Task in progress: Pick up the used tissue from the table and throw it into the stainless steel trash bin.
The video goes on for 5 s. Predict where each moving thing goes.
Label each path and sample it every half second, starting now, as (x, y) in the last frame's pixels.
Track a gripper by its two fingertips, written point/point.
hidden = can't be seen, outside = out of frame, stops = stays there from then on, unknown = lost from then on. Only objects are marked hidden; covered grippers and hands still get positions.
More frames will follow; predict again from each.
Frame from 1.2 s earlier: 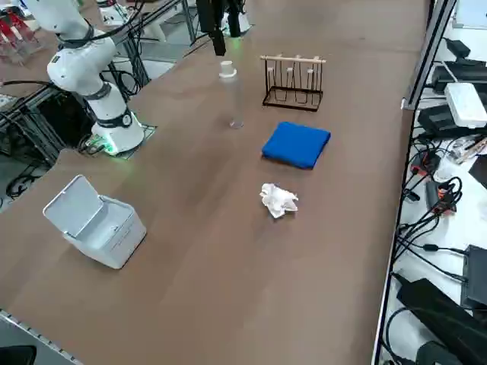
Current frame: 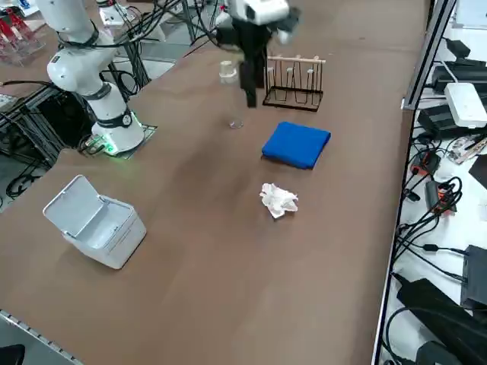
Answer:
crumpled white tissue: (279, 200) (279, 200) (279, 200) (279, 201) (279, 201) (276, 201) (273, 200) (264, 196) (235, 184) (202, 179) (152, 196)
gripper: (253, 109)/(262, 90) (284, 156)/(287, 136) (293, 178)/(298, 156) (299, 191)/(304, 170) (292, 203)/(299, 181) (284, 208)/(291, 188) (282, 206)/(285, 196) (281, 199)/(282, 198) (272, 179)/(272, 177) (205, 177)/(206, 176) (147, 187)/(147, 186)

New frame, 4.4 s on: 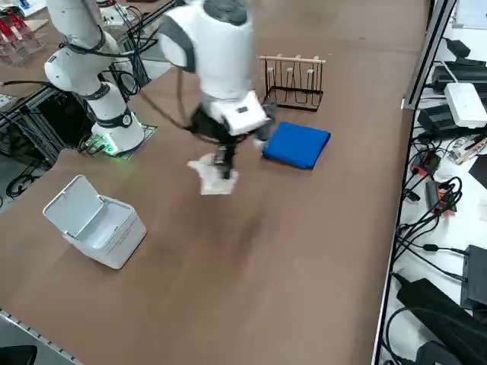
crumpled white tissue: (214, 174) (165, 192) (116, 210) hidden hidden (109, 231) stops
gripper: (225, 175)/(225, 174) (158, 185)/(158, 183) (127, 193)/(128, 192) (113, 198)/(114, 195) (106, 209)/(113, 187) (134, 197)/(140, 163) (206, 135)/(207, 104) (254, 88)/(257, 65) (269, 60)/(273, 40) (257, 40)/(265, 23) (250, 32)/(260, 17)

